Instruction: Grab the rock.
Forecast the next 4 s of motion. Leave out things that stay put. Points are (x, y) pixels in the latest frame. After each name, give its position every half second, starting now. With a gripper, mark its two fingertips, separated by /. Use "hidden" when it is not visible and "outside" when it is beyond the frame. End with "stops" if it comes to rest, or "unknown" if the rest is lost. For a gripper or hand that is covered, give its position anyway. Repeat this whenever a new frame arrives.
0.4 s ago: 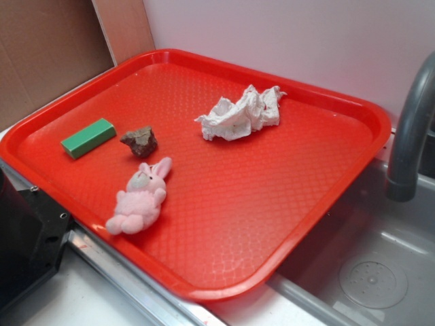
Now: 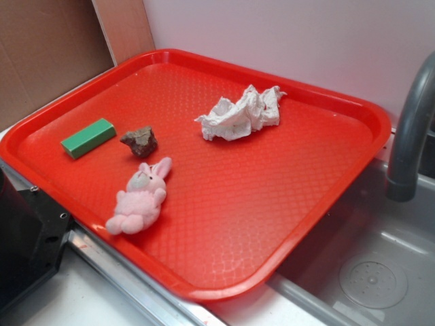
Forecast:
brown rock: (140, 141) (140, 141) (140, 141) (140, 141) (140, 141) (140, 145) (138, 147) (136, 136) (135, 103)
robot gripper: outside outside outside (73, 69)/(131, 77) (92, 103)/(146, 115) (105, 130)/(156, 144) (111, 143)/(154, 155) (111, 132)/(151, 143) (110, 100)/(150, 110)

